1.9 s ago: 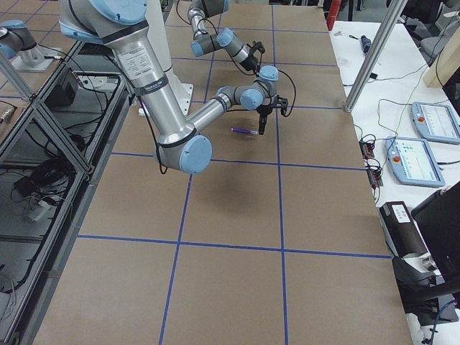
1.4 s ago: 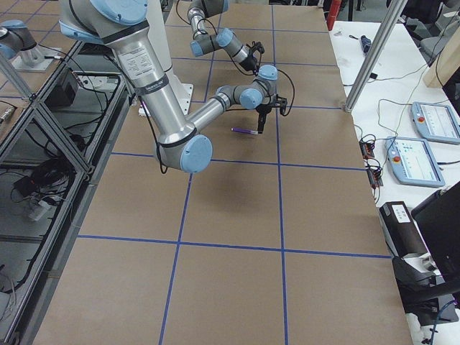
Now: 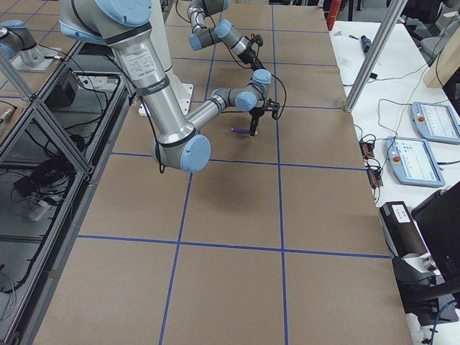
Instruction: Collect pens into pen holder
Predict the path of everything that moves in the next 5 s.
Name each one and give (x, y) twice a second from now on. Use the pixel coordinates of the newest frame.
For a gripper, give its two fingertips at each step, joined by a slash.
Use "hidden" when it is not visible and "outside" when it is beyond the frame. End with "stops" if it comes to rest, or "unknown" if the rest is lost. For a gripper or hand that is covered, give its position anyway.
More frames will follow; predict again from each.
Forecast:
purple pen: (244, 131) (244, 131) (244, 131) (244, 131) (244, 131) (244, 131) (244, 130) (244, 129) (249, 119) (255, 107) (260, 96)
robot's left gripper: (266, 74)/(267, 81) (270, 66)/(270, 73) (274, 60)/(274, 68) (276, 59)/(276, 67) (277, 58)/(277, 67) (277, 59)/(277, 67) (277, 59)/(277, 67) (277, 60)/(277, 67) (277, 60)/(277, 67) (282, 55)/(281, 62) (284, 37)/(282, 45)
robot's right gripper: (255, 124)/(252, 135) (254, 125)/(251, 135) (252, 126)/(250, 136) (252, 128)/(250, 135) (252, 129)/(250, 135) (252, 131)/(250, 136) (251, 132)/(250, 135) (251, 130)/(250, 132) (253, 125)/(252, 128) (261, 110)/(260, 113) (271, 93)/(270, 96)

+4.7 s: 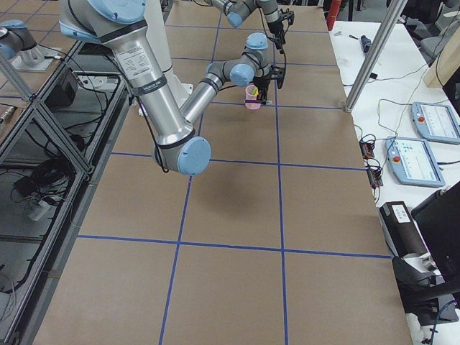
purple pen: (258, 102) (262, 91) (267, 81) (265, 79) (261, 80) (258, 82) (257, 85) (256, 88) (255, 91) (254, 95) (254, 96)
robot's left gripper: (284, 47)/(283, 55) (283, 32)/(281, 40) (283, 31)/(280, 39) (284, 30)/(282, 38) (284, 29)/(282, 38) (284, 30)/(282, 38) (284, 31)/(282, 39) (285, 31)/(283, 39) (289, 25)/(287, 33) (293, 8)/(290, 16) outside
robot's right gripper: (265, 102)/(264, 104) (273, 88)/(273, 91) (274, 78)/(274, 80) (271, 73)/(270, 76) (268, 77)/(268, 79) (262, 79)/(262, 81) (262, 82)/(262, 84) (260, 80)/(260, 84) (260, 69)/(260, 80) (267, 77)/(270, 87) (278, 107)/(284, 120)

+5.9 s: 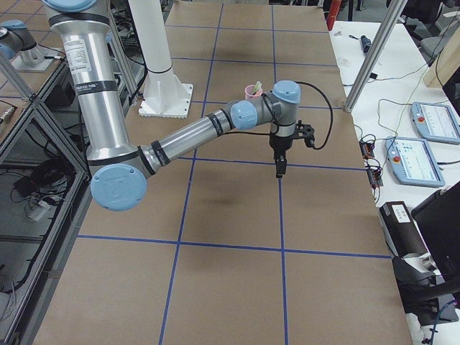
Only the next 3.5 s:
robot's right gripper: (276, 160)/(278, 177) (268, 184)/(267, 205) (265, 207)/(265, 232) (253, 218)/(253, 244) (251, 219)/(252, 245) (253, 218)/(254, 244) stops

